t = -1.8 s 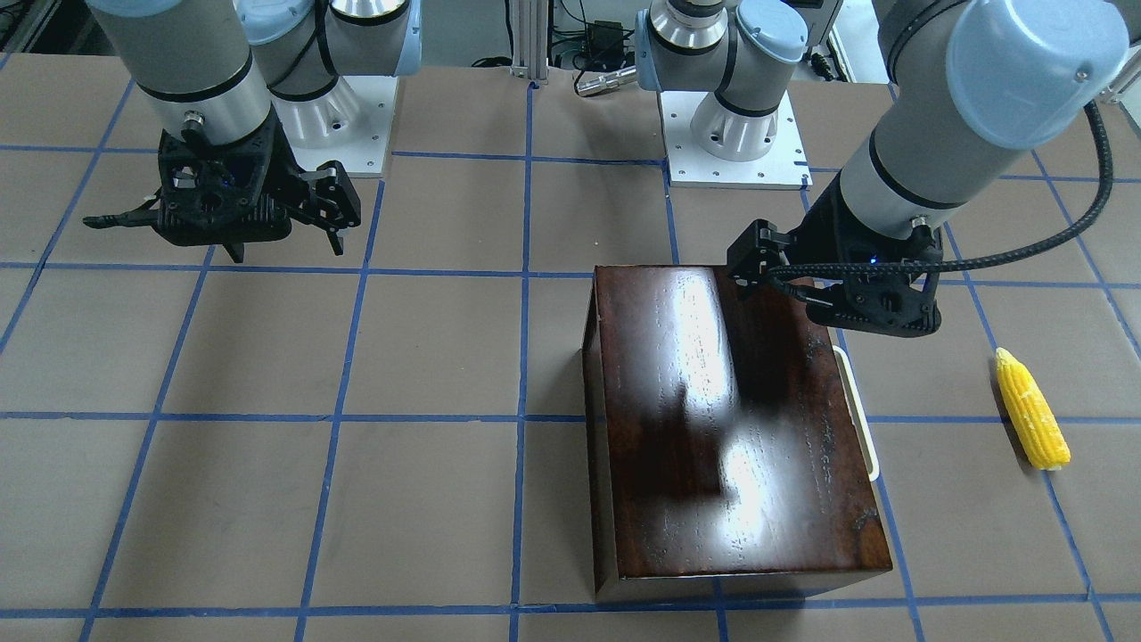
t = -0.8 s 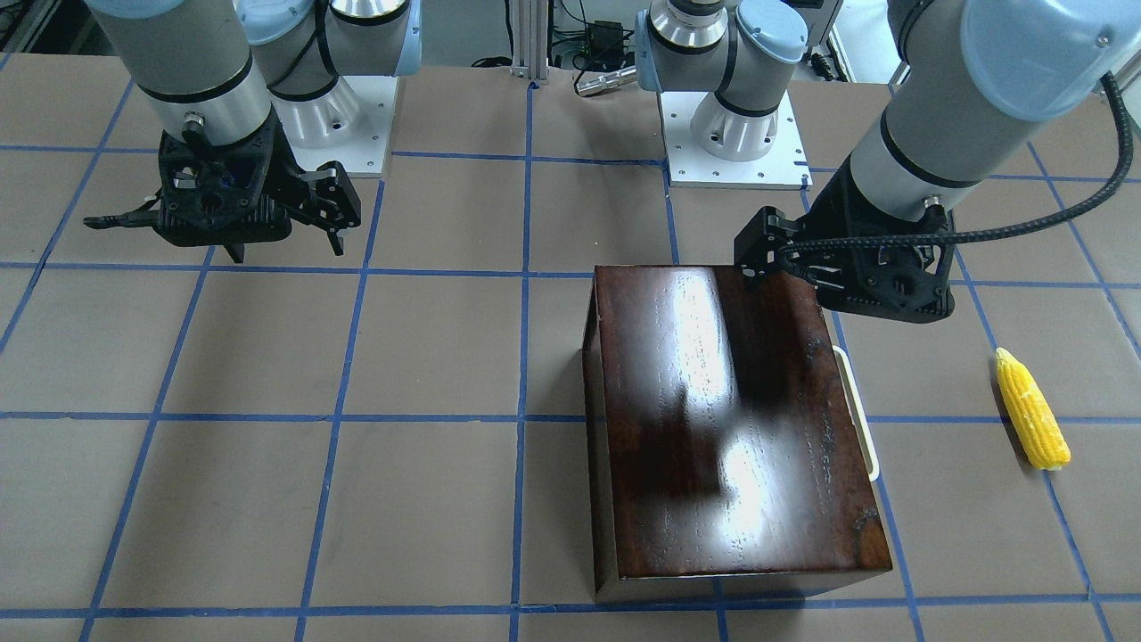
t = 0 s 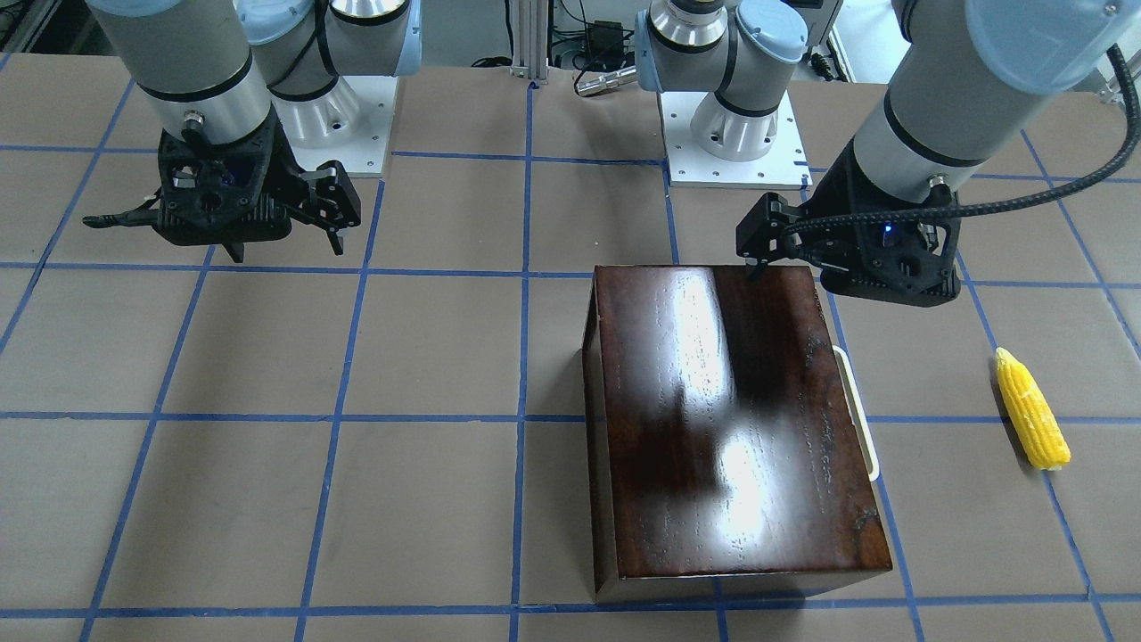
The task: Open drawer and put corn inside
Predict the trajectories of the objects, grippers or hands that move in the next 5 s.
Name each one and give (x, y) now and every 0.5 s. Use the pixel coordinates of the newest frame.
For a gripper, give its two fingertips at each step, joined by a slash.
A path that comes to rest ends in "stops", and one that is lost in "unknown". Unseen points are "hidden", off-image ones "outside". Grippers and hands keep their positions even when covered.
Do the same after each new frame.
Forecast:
robot's left gripper: (839, 284)/(751, 273) (839, 284)/(751, 272) (844, 287)/(757, 276) (894, 303)/(807, 296) (967, 312)/(883, 307) (1019, 337)/(944, 327) (1016, 398)/(945, 383) (991, 430)/(925, 415) (952, 440)/(891, 425) (931, 438)/(872, 421) (917, 440)/(860, 422)

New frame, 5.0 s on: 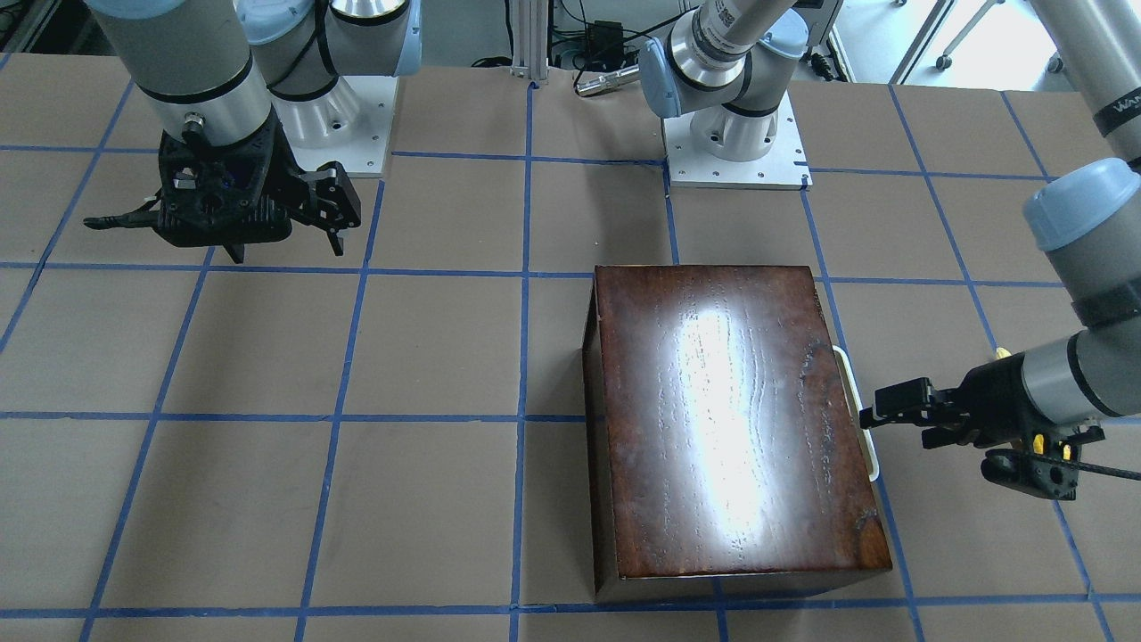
wooden drawer with white handle: (784, 424) (784, 424) (784, 424) (785, 424) (786, 424) (788, 425) (793, 426) (798, 426) (802, 426) (807, 426) (817, 426)
robot's left gripper: (917, 440)/(860, 422) (913, 442)/(857, 424) (911, 442)/(855, 425) (907, 443)/(852, 426) (904, 446)/(849, 429) (908, 450)/(852, 433) (915, 461)/(858, 441) (921, 465)/(864, 444) (930, 470)/(872, 448) (934, 471)/(876, 449) (948, 473)/(890, 450)

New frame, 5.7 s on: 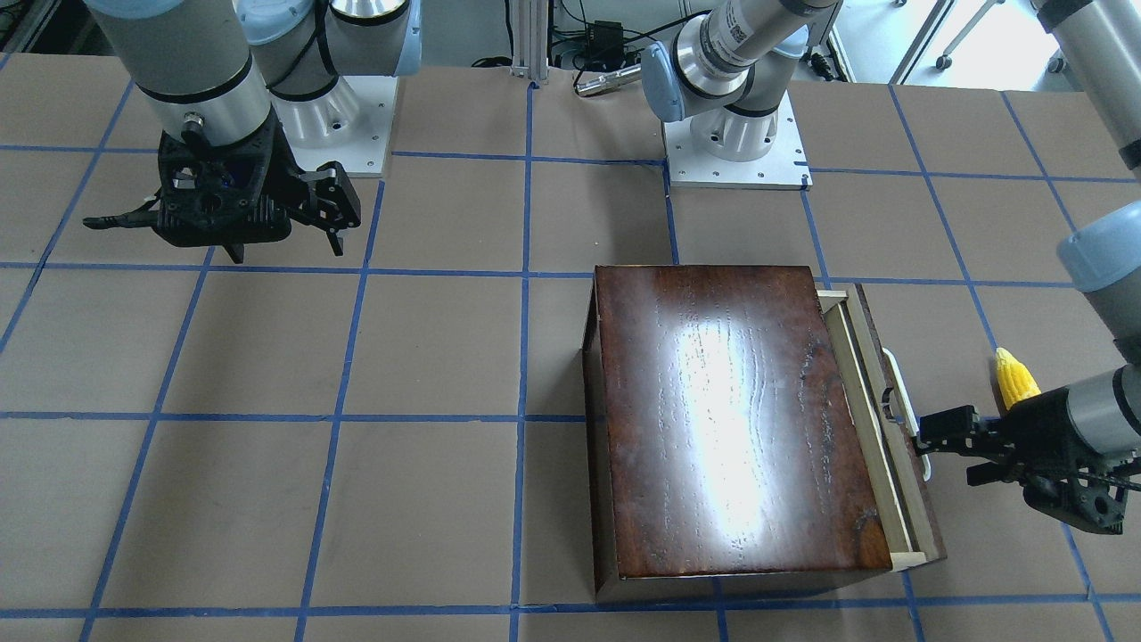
wooden drawer with white handle: (831, 426) (845, 426) (858, 426) (871, 426) (882, 426) stops
robot's left gripper: (962, 476)/(904, 451) (981, 477)/(923, 450) (997, 479)/(937, 452) (1010, 482)/(949, 453) (1023, 479)/(962, 450) (1050, 462)/(985, 434) (1122, 425)/(1054, 406) (1119, 421)/(1055, 413) (1093, 427)/(1032, 424) (1077, 432)/(1017, 433) (1064, 432)/(1006, 433)

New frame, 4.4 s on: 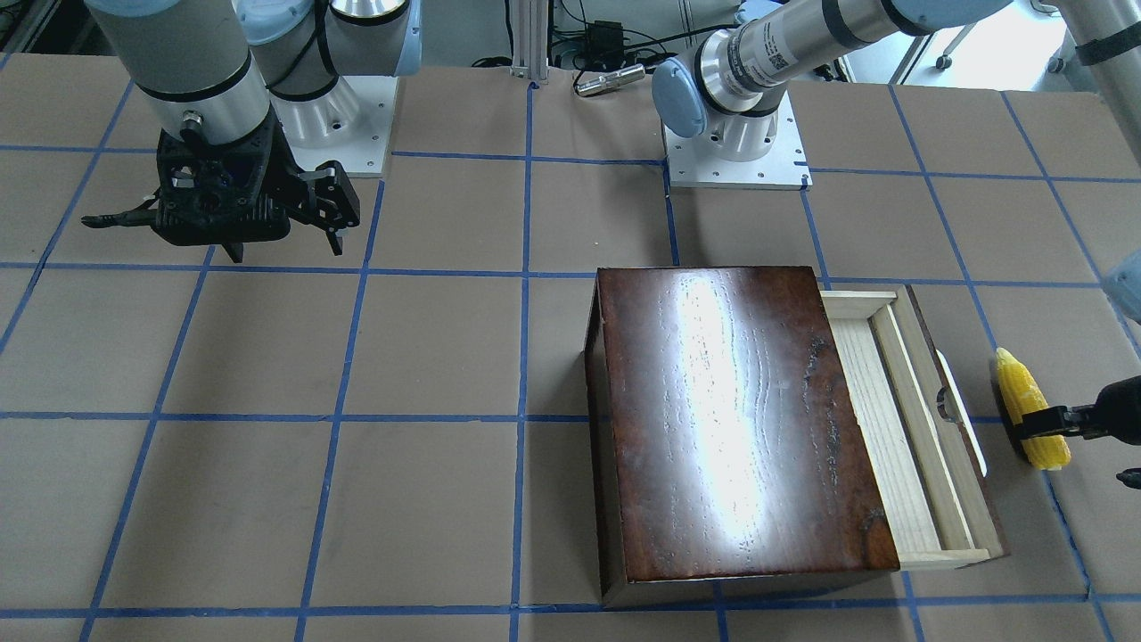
yellow corn cob: (1032, 410) (1032, 410) (1033, 410) (1051, 412) (1069, 413) (1053, 408) (1031, 402) (1008, 395) (969, 402) (927, 410) (899, 407)
robot's left gripper: (1080, 432)/(1020, 432) (1065, 432)/(1007, 433) (1058, 431)/(1006, 432) (1046, 434)/(1022, 434) (1078, 437)/(1061, 437) (1124, 427)/(1105, 427) (1117, 408)/(1097, 406) (1049, 411)/(1028, 409) (959, 433)/(941, 434) (919, 438)/(903, 438) (901, 434)/(885, 434)

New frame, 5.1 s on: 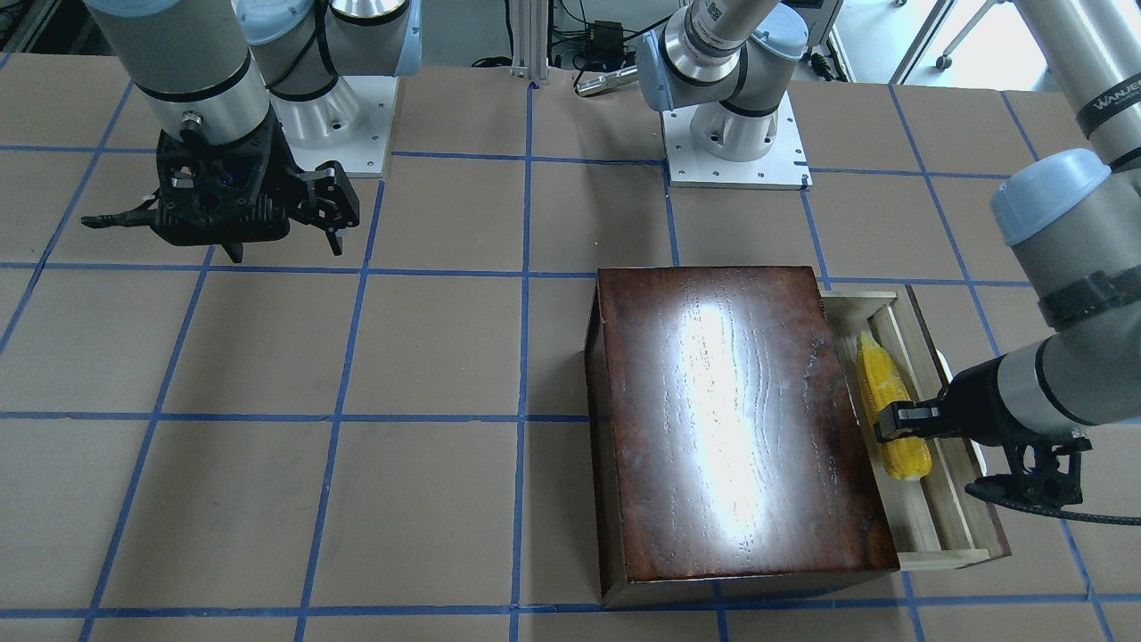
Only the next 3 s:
robot's left gripper: (903, 433)/(881, 434) (937, 429)/(869, 430) (951, 418)/(874, 418) (890, 380)/(802, 371) (825, 334)/(737, 322) (820, 308)/(734, 299) (816, 294)/(731, 286)

